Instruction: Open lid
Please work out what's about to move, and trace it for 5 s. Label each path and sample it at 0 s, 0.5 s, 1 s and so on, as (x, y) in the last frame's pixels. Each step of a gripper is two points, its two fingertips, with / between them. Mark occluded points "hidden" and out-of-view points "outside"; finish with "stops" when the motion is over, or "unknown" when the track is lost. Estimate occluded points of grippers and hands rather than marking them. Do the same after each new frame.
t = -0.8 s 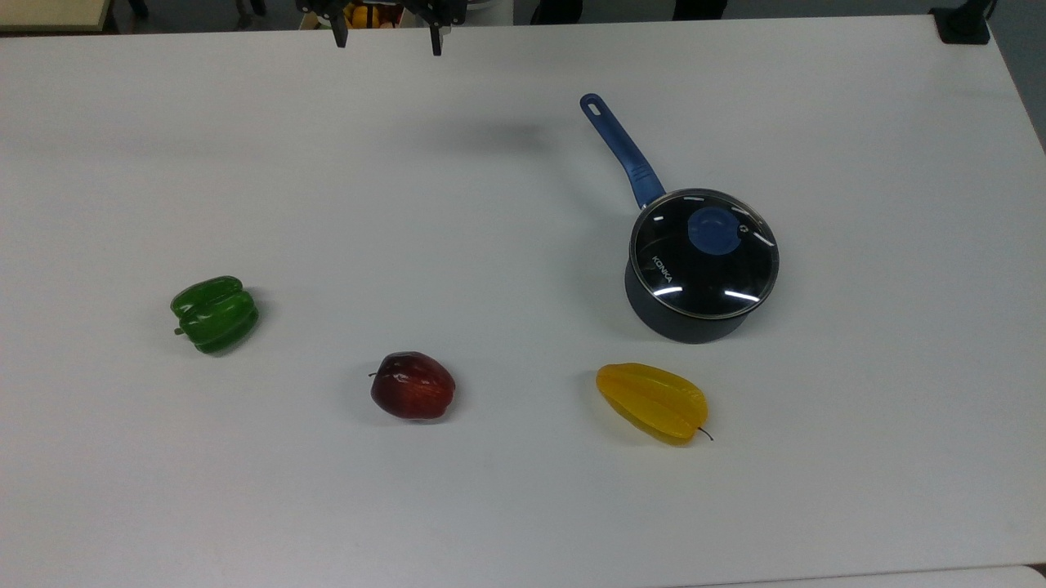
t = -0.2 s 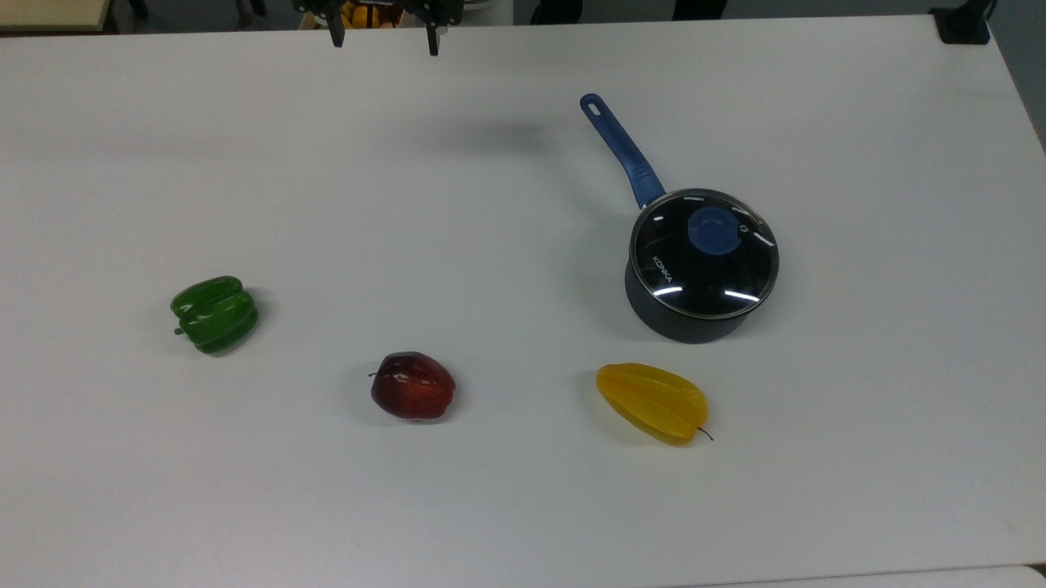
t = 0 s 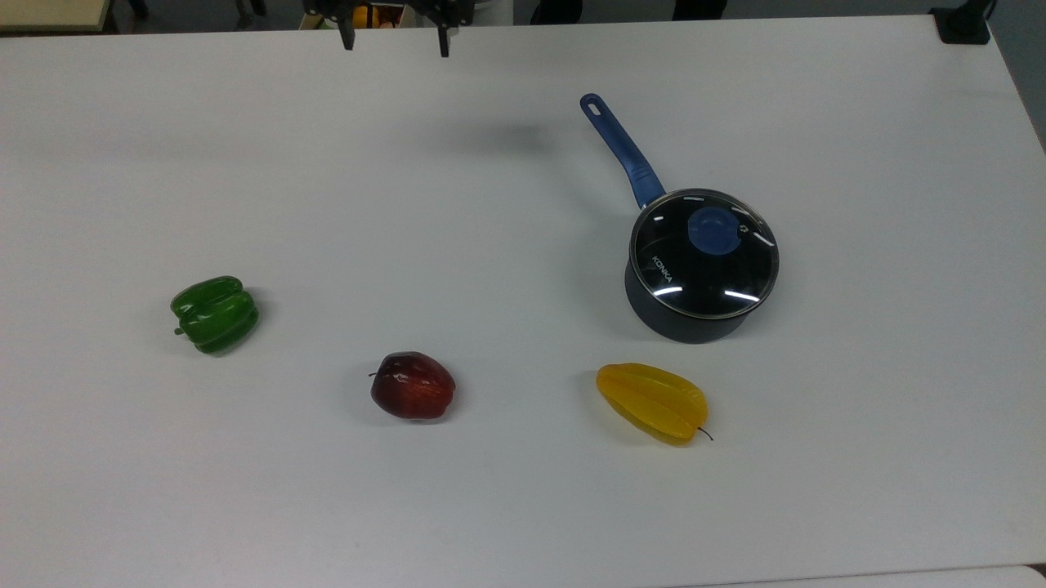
glass lid with blue knob: (704, 253) (704, 253) (704, 253) (704, 253) (704, 253) (704, 253) (706, 254) (706, 255) (703, 240) (636, 227) (476, 236)
gripper: (354, 44)/(440, 50) (521, 97)/(606, 89) (645, 171)/(725, 163) (667, 225)/(744, 222) (672, 236)/(741, 234) (691, 230)/(756, 227) (689, 234)/(747, 232) (692, 236)/(742, 234) (689, 223)/(740, 223) (614, 200)/(668, 206) (456, 212)/(504, 225)

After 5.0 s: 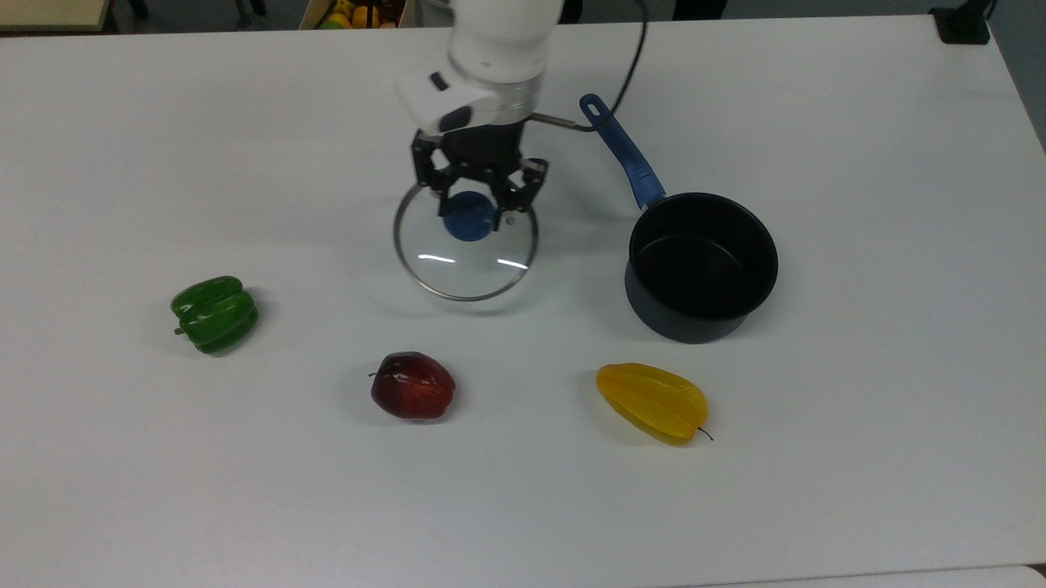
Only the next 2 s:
glass lid with blue knob: (466, 237) (421, 255) (386, 268) stops
gripper: (447, 212)/(495, 225) (375, 233)/(420, 242) (355, 244)/(403, 253) (347, 222)/(420, 237) (373, 88)/(458, 105)

